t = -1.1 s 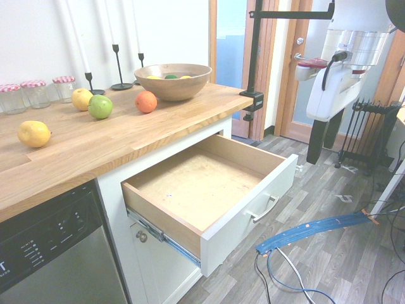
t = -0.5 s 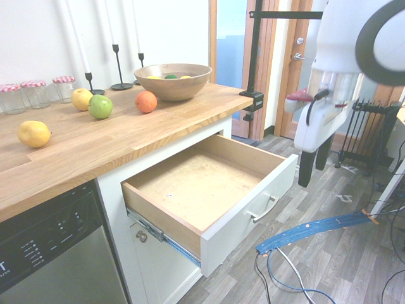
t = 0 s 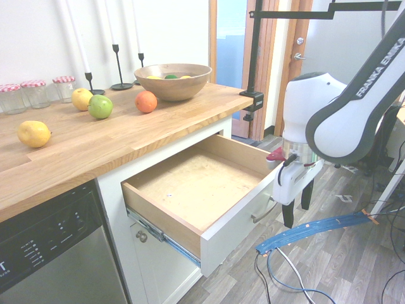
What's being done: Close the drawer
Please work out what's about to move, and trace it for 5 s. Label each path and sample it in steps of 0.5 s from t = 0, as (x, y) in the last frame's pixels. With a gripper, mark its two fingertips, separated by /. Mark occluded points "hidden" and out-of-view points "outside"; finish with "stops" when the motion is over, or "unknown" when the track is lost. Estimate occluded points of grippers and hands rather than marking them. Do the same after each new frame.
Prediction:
white wooden drawer: (213, 189) (213, 189) (213, 189) (213, 189) (213, 189) (203, 184) (189, 177) (172, 169) (159, 162) (155, 160) (152, 158)
robot gripper: (289, 227)/(305, 209) (279, 234)/(295, 216) (277, 233)/(291, 218) (276, 229)/(286, 220) (276, 225)/(281, 222) (263, 217)/(266, 215) (245, 207)/(248, 206) (222, 197)/(225, 195) (205, 192)/(208, 190) (205, 197)/(208, 195) (206, 202)/(209, 201)

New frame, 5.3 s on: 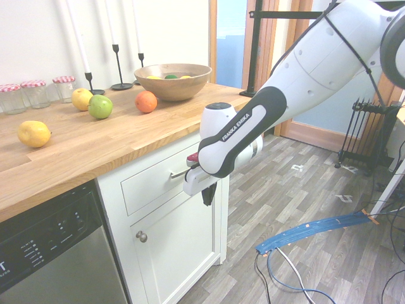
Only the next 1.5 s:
robot gripper: (206, 205)/(209, 204) (236, 177)/(240, 175) (283, 158)/(287, 156) (313, 156)/(318, 154)

